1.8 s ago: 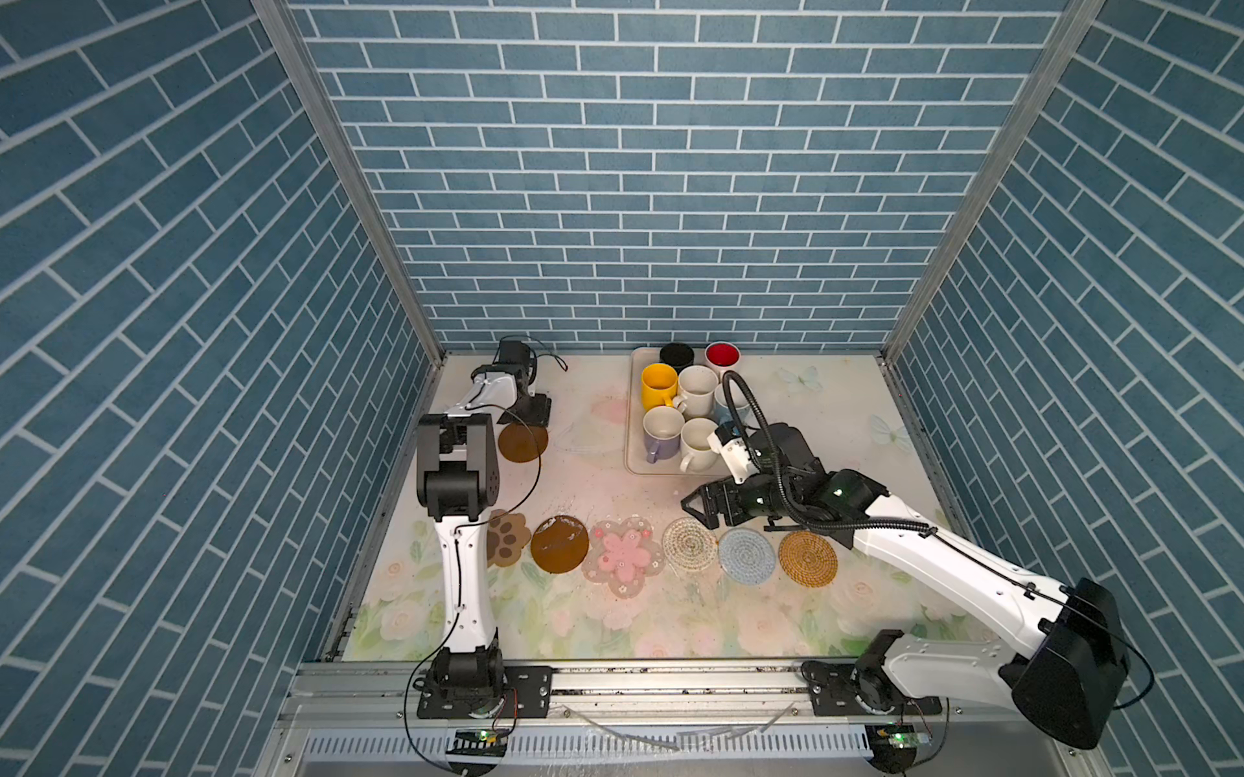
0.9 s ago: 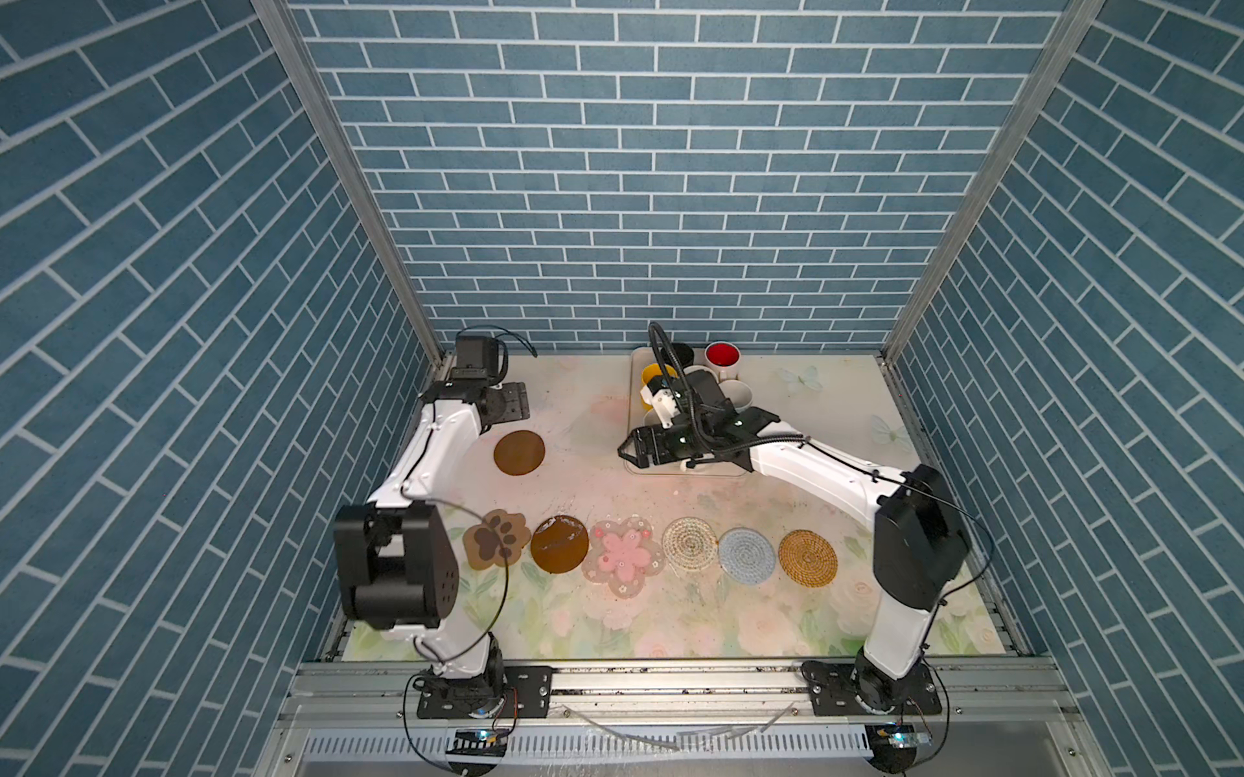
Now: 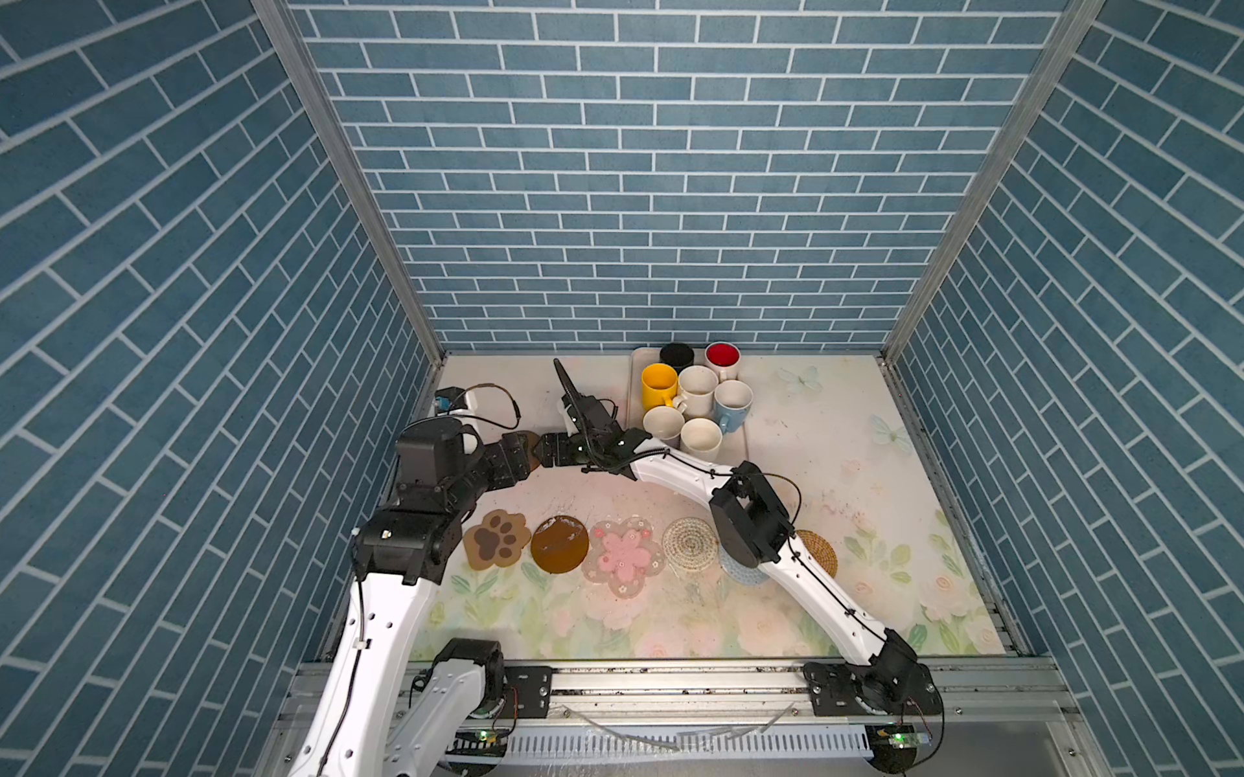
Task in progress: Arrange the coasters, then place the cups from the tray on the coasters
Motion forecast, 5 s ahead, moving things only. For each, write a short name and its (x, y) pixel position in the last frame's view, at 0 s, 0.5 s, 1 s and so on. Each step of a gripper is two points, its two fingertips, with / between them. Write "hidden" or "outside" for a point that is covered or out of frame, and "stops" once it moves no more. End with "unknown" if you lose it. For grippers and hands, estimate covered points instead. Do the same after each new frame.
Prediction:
round brown wooden coaster: (519, 453) (519, 453) hidden hidden (486, 468) (486, 468) (486, 468) (486, 468) (486, 468) (484, 470) (471, 482)
robot's left gripper: (487, 449)/(529, 441) (495, 453)/(535, 445) (497, 454)/(537, 446) (498, 455)/(537, 447) (495, 447)/(535, 438) (475, 392)/(509, 380) (489, 402)/(524, 395) (494, 439)/(527, 436) (486, 452)/(518, 449) (480, 451)/(509, 447) (470, 469)/(497, 463)
robot's right gripper: (530, 451)/(561, 449) (518, 435)/(546, 438) (498, 453)/(526, 454) (486, 463)/(514, 462) (490, 484)/(518, 475) (525, 444)/(551, 432) (615, 429)/(643, 414) (688, 479)/(718, 463) (703, 495)/(735, 480) stops

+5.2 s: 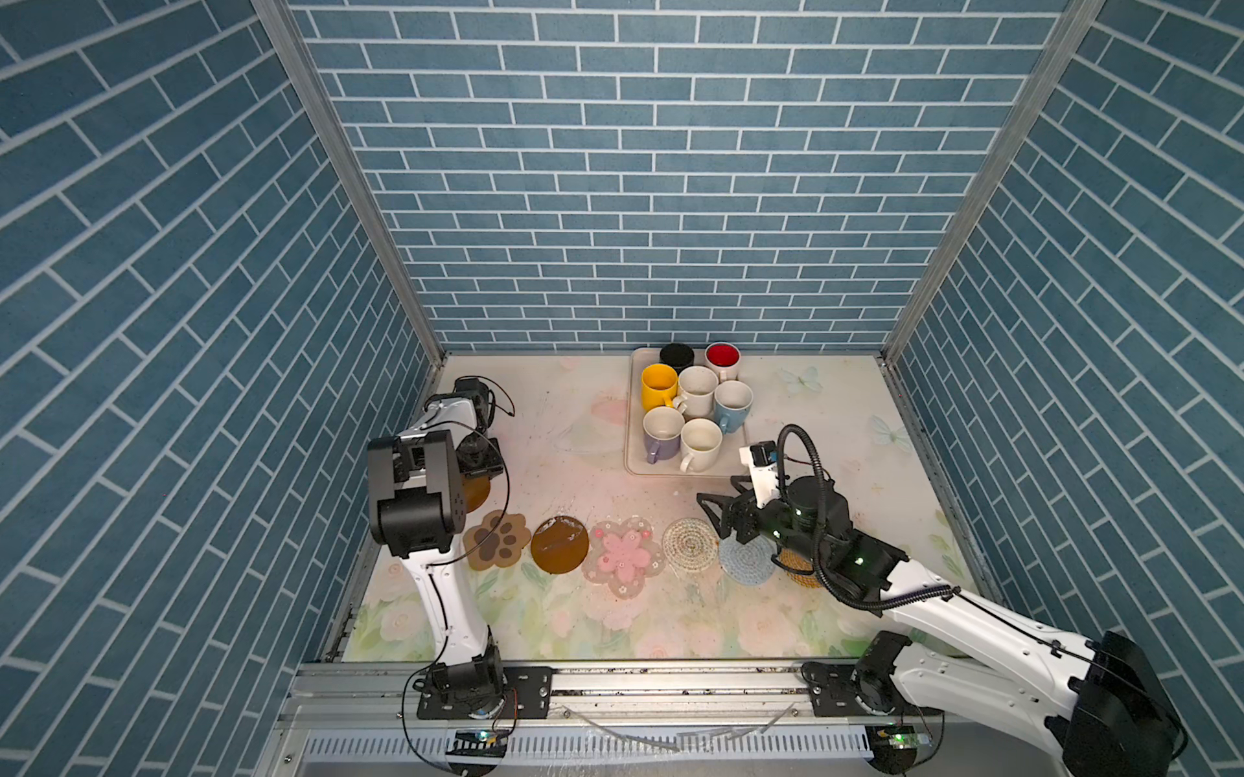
round brown wooden coaster: (465, 490) (449, 513) (437, 530) (433, 532) (433, 532) (433, 532) hidden hidden hidden hidden hidden
robot's left gripper: (464, 480)/(491, 473) (450, 506)/(476, 496) (443, 530)/(466, 517) (435, 529)/(466, 510) (464, 465)/(508, 448) (512, 457)/(562, 449) (521, 479)/(571, 476) stops
robot's right gripper: (699, 495)/(731, 480) (709, 496)/(740, 479) (703, 502)/(733, 484) (699, 503)/(727, 485) (711, 474)/(743, 465) (697, 467)/(737, 467) (676, 449)/(715, 455) (681, 455)/(710, 463) (697, 465)/(716, 470) (693, 459)/(727, 465) (651, 438)/(688, 442)

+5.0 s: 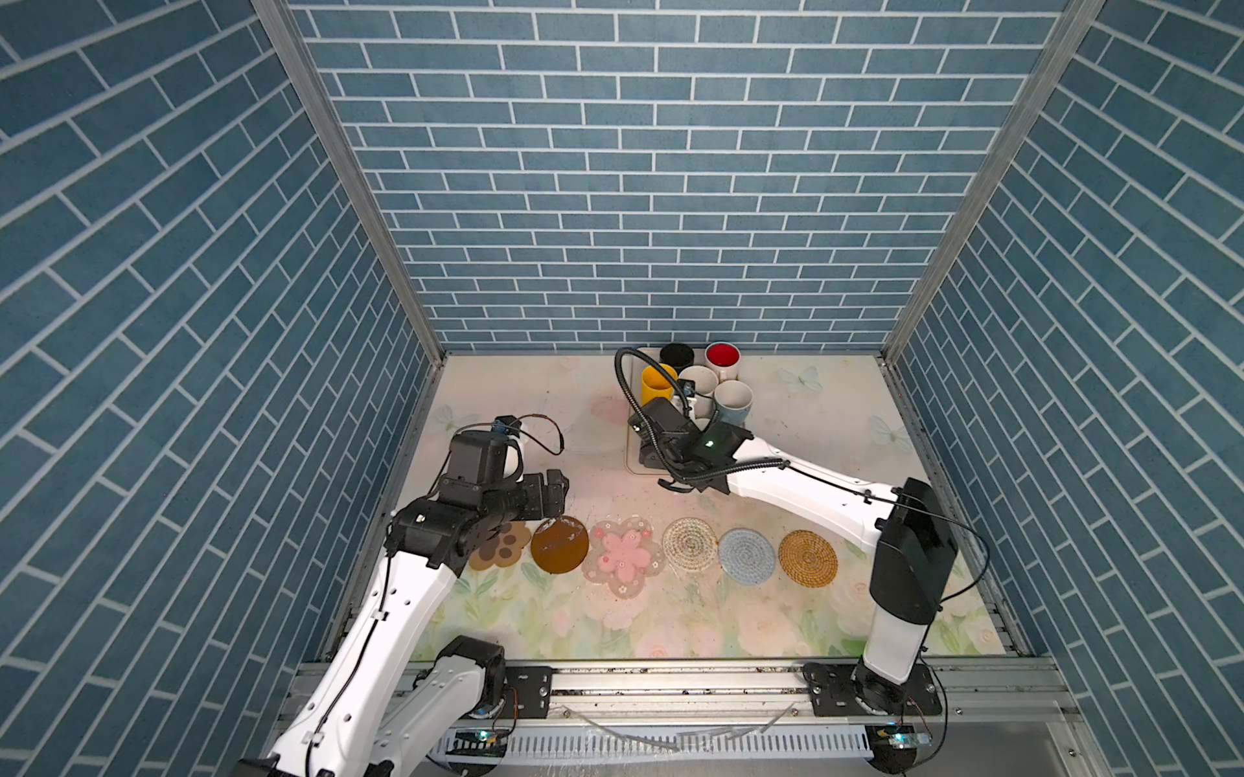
lavender mug: hidden hidden hidden hidden hidden hidden (649, 426) (696, 439) (770, 486) (816, 534) (816, 540)
robot's left gripper: (522, 487)/(569, 486) (520, 486)/(567, 485) (519, 486)/(566, 485) (519, 486)/(566, 485) (519, 486)/(566, 485) (520, 487)/(566, 485) (524, 484)/(570, 484) (579, 463)/(627, 473) (631, 463)/(677, 477) (656, 471)/(700, 486) (660, 471)/(705, 485)
robot's right gripper: (651, 438)/(688, 442) (637, 449)/(670, 455) (640, 447)/(666, 453) (648, 452)/(660, 455) (648, 453)/(655, 454) (641, 455)/(648, 455) (641, 444)/(649, 443) (700, 472)/(707, 471) (772, 518)/(781, 518) (816, 565)/(824, 566) (820, 572)/(828, 575)

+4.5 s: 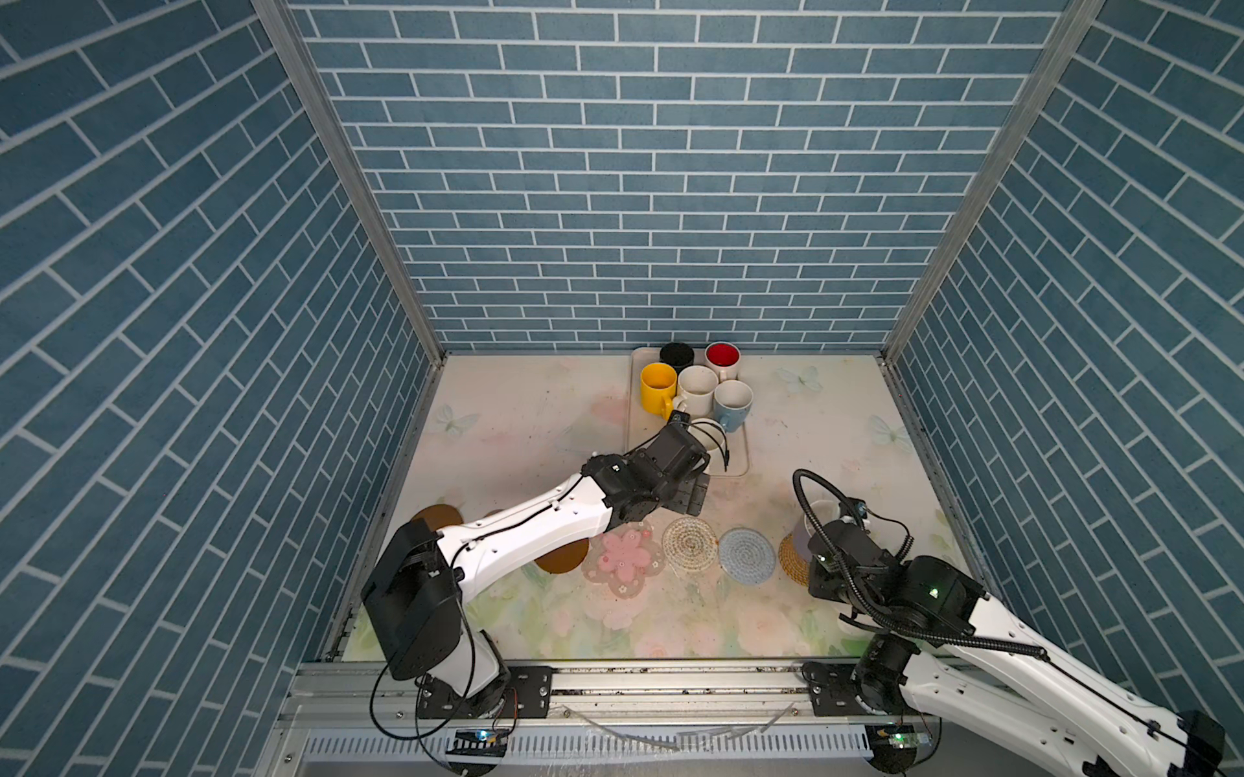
robot's left gripper: (656, 471)/(700, 486) (660, 471)/(705, 485) (659, 477)/(703, 491) (658, 479)/(703, 493) (659, 481)/(703, 495) (660, 481)/(703, 495) (660, 481)/(704, 495) (677, 473)/(719, 484) (689, 462)/(724, 469) (686, 458)/(708, 462) (685, 456)/(698, 458)
robot's right gripper: (816, 565)/(824, 566) (820, 572)/(828, 575) (811, 572)/(820, 575) (810, 577)/(818, 579) (796, 570)/(824, 579) (789, 568)/(818, 577) (792, 559)/(822, 568) (807, 549)/(833, 555) (811, 529)/(837, 532) (813, 513)/(837, 517) (800, 502)/(821, 508)

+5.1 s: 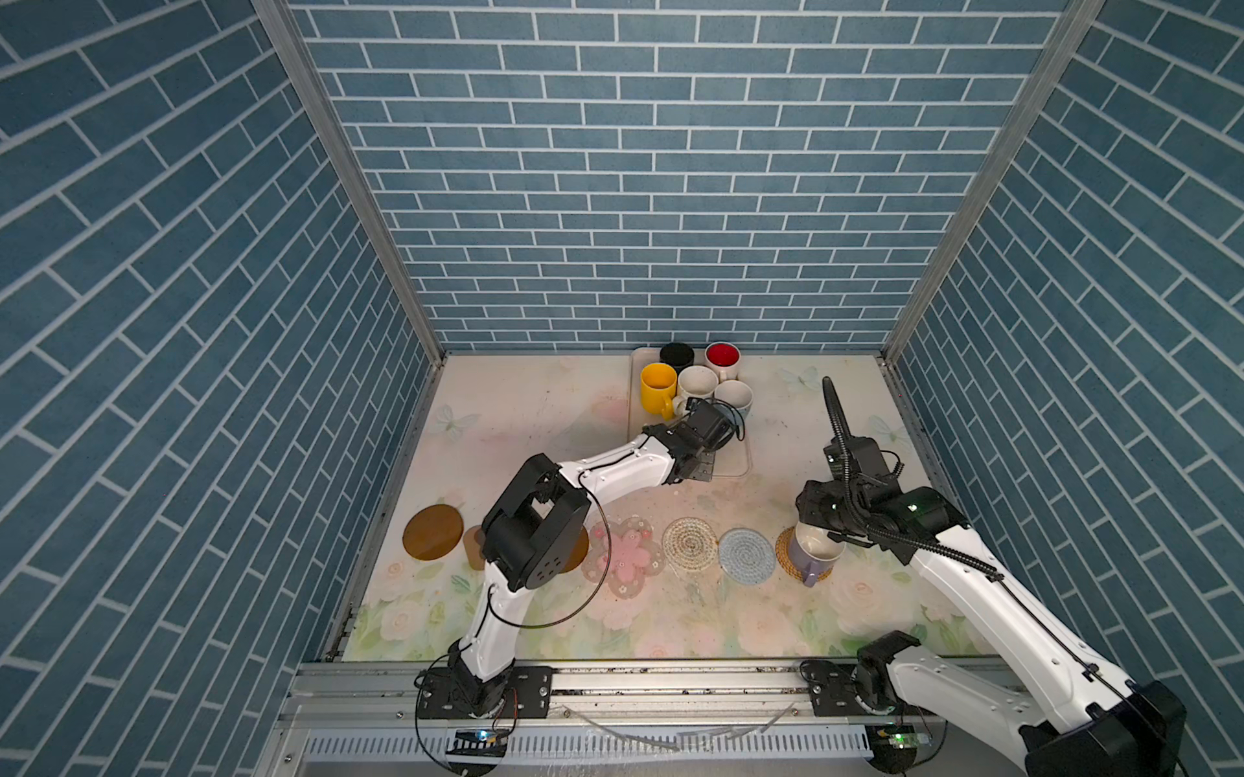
cream white mug: hidden hidden hidden (696, 464) (719, 484) (745, 508) (748, 532) (754, 538) stops
robot's left gripper: (686, 457)/(697, 458) (689, 462)/(694, 463) (687, 459)/(692, 460) (683, 484)/(688, 486) (695, 509)/(701, 512) (723, 533)/(727, 537) (727, 552)/(731, 556) (732, 555)/(736, 560) (734, 551)/(742, 560) (723, 535)/(746, 559) (695, 508)/(728, 539)
robot's right gripper: (798, 501)/(819, 506) (793, 492)/(812, 498) (778, 474)/(823, 490) (799, 470)/(843, 490) (813, 465)/(854, 490) (818, 467)/(856, 494) (814, 466)/(852, 493) stops

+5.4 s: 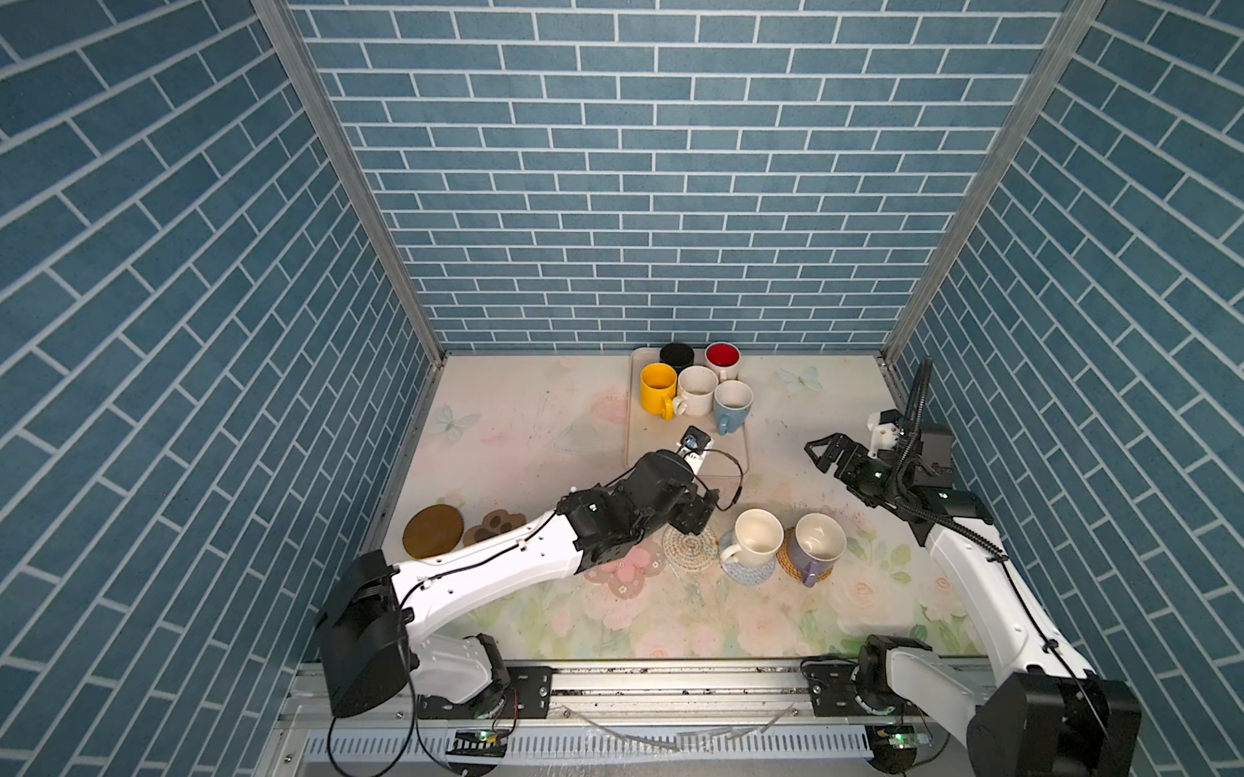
light blue mug: (731, 406) (731, 406) (731, 406) (731, 406) (731, 406) (730, 405) (728, 399) (712, 403) (675, 442) (670, 477) (676, 493)
robot's left gripper: (680, 470)/(716, 494) (703, 437)/(734, 452) (714, 418)/(738, 427) (715, 412)/(734, 419) (723, 414)/(730, 417) (724, 415)/(730, 417) (719, 413)/(725, 416) (702, 412)/(708, 414) (663, 455)/(669, 458) (654, 494)/(661, 497) (663, 514)/(669, 518)
robot's right gripper: (808, 446)/(841, 472) (801, 436)/(830, 462) (800, 434)/(832, 459) (801, 439)/(835, 464) (801, 441)/(835, 466) (801, 441)/(835, 466) (802, 441)/(835, 467) (793, 443)/(827, 467) (766, 448)/(803, 467) (756, 452)/(794, 468) (754, 459)/(793, 474)

